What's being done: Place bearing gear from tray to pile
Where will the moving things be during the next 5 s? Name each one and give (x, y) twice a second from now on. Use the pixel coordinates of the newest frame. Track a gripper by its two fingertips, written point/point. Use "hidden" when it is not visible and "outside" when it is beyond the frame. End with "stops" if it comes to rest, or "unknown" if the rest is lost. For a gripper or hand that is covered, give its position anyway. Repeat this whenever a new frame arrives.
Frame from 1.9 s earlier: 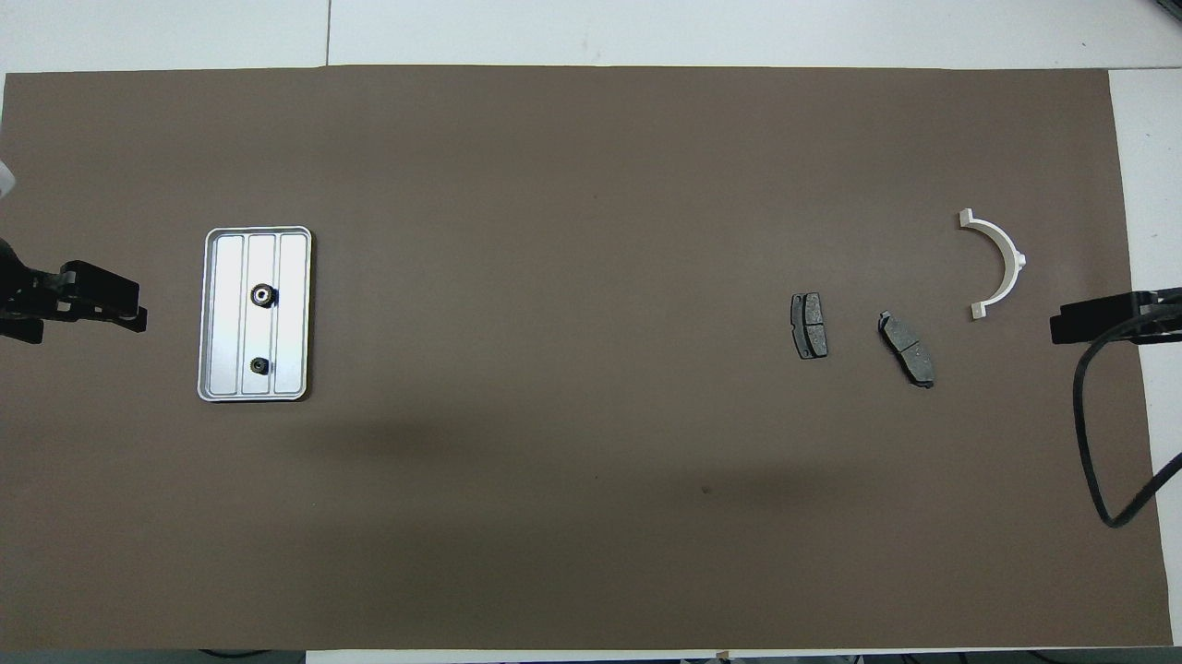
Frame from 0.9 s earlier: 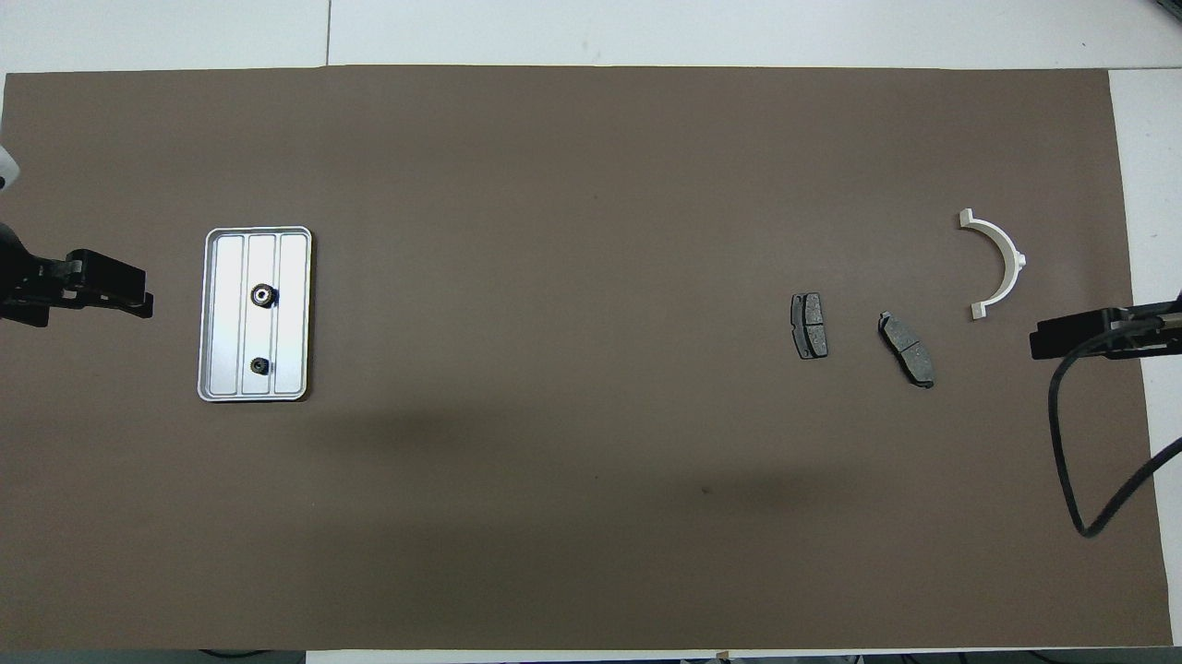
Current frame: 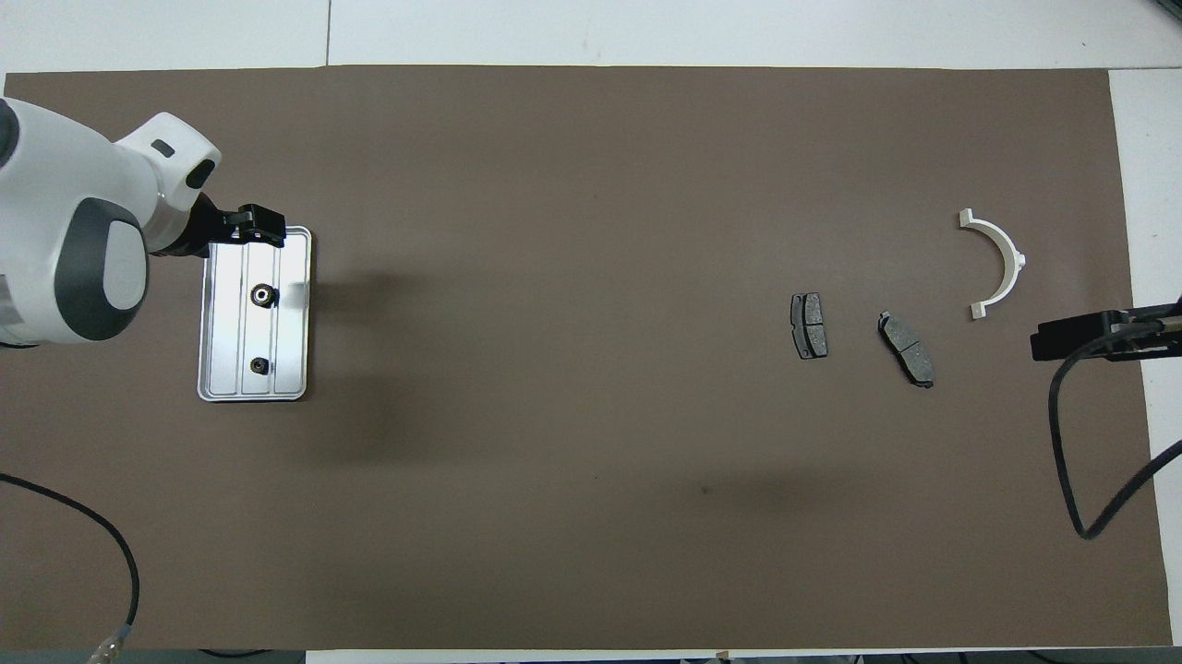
robot's left gripper: (282, 248)/(214, 257) (275, 264)/(214, 273) (283, 283)/(230, 292) (286, 293)/(235, 301) (282, 289)/(240, 295) (276, 291)/(243, 297) (286, 283)/(263, 289) (493, 288)/(471, 301) (578, 342)/(558, 354) (577, 342)/(557, 354) (562, 331)/(506, 360)
robot's right gripper: (1153, 334)/(1043, 339) (1154, 333)/(1044, 338) (1153, 332)/(1043, 338) (1140, 329)/(1030, 336) (1120, 336)/(1013, 345) (1032, 362)/(932, 357) (948, 366)/(856, 358) (893, 365)/(807, 350) stops

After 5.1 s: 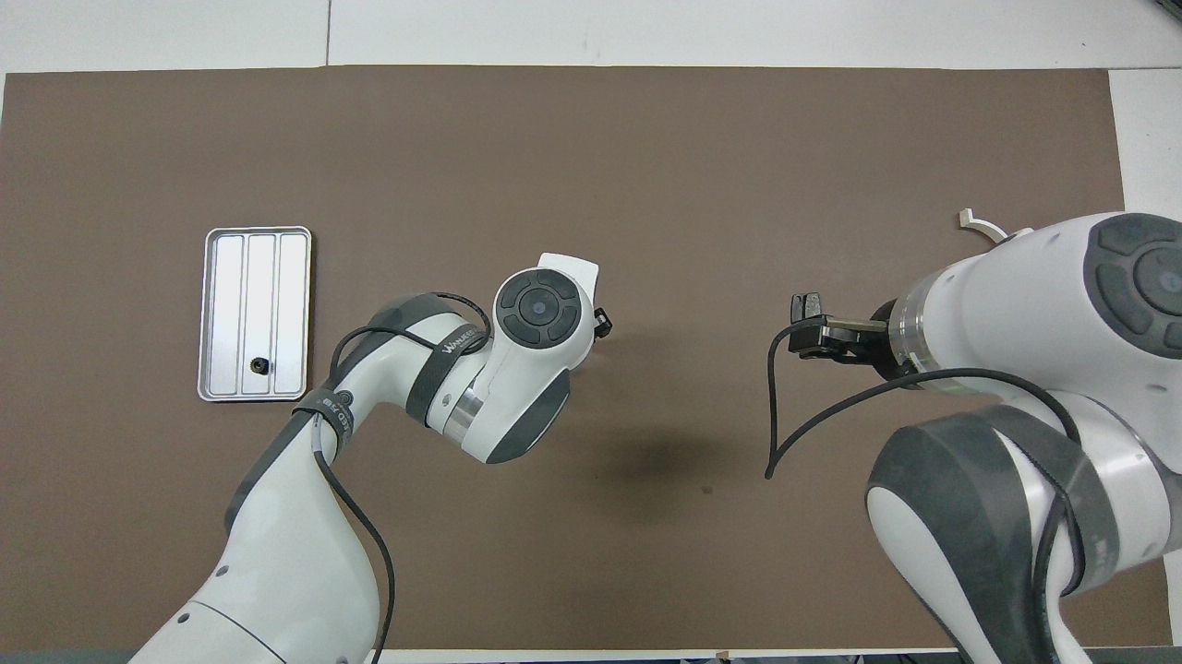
robot's left gripper: (532, 323)/(472, 351) (341, 338)/(272, 352) (280, 339)/(212, 343) (278, 358)/(224, 362) (277, 360)/(229, 367) (278, 363)/(232, 370) (277, 360)/(237, 367) (278, 361)/(243, 366) (271, 360)/(254, 362) (319, 318)/(302, 325) (527, 312)/(513, 322)
robot's right gripper: (894, 363)/(807, 348) (811, 375)/(729, 350) (679, 391)/(610, 360) (610, 371)/(551, 340) (601, 354)/(546, 325) (597, 352)/(552, 328) (596, 362)/(551, 337) (579, 358)/(558, 347) (584, 352)/(563, 341) (702, 274)/(673, 270) (891, 208)/(863, 213)

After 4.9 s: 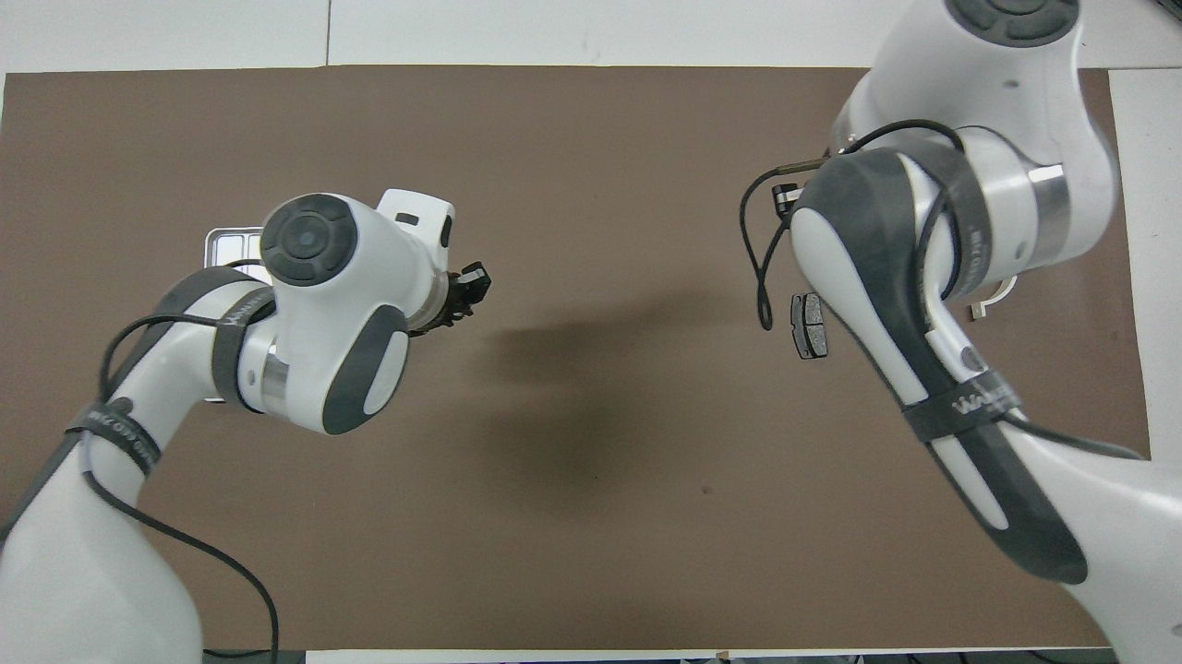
robot's left gripper: (491, 306)/(476, 316) (555, 323)/(542, 333) (556, 327)/(540, 337) (486, 281)/(428, 319) (249, 295)/(165, 329) (169, 318)/(80, 348) (175, 320)/(86, 345) (173, 313)/(83, 338) (168, 300)/(78, 326) (168, 305)/(77, 330) (135, 297)/(37, 324)
robot's right gripper: (865, 214)/(836, 219) (894, 217)/(871, 223) (897, 220)/(874, 226) (895, 218)/(857, 227) (797, 255)/(726, 249) (623, 341)/(558, 313) (583, 341)/(525, 314) (582, 332)/(525, 306) (583, 333)/(532, 310) (574, 338)/(532, 317) (557, 332)/(542, 325)

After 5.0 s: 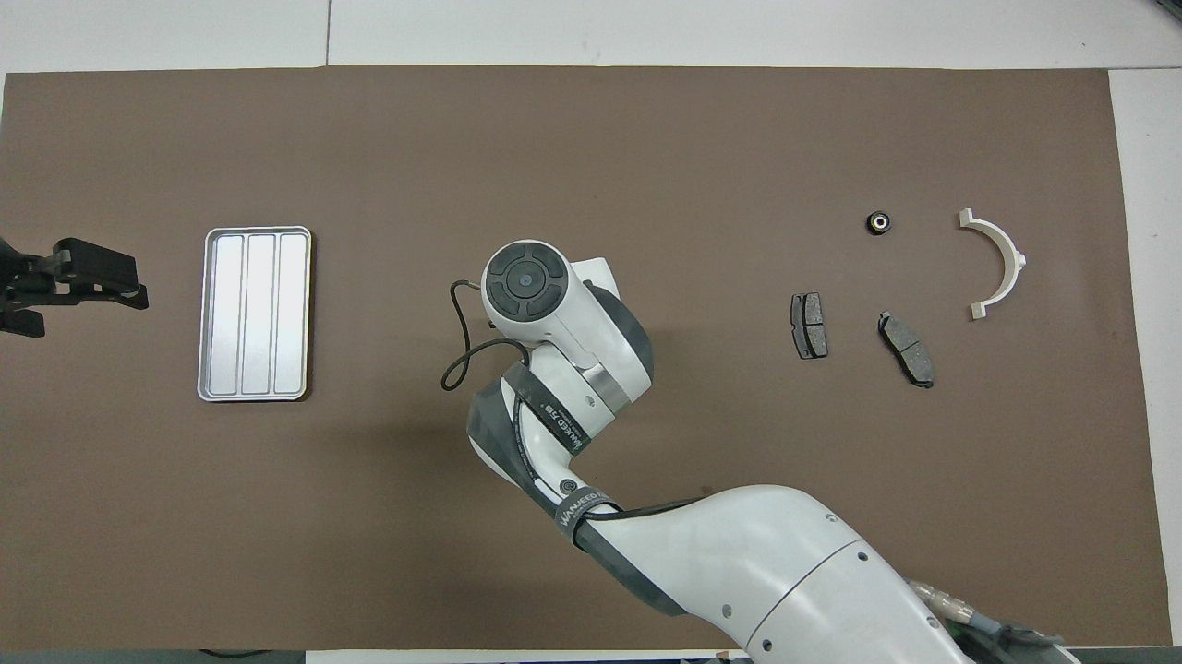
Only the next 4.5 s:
robot's right gripper: (557, 332)/(543, 325) (607, 306)/(591, 301) (788, 214)/(770, 216) (845, 213)/(829, 217) (832, 218)/(817, 222) (846, 211)/(799, 222) (883, 186)/(817, 201) (944, 186)/(868, 201) (1071, 254)/(970, 273) (1138, 310)/(1032, 322)

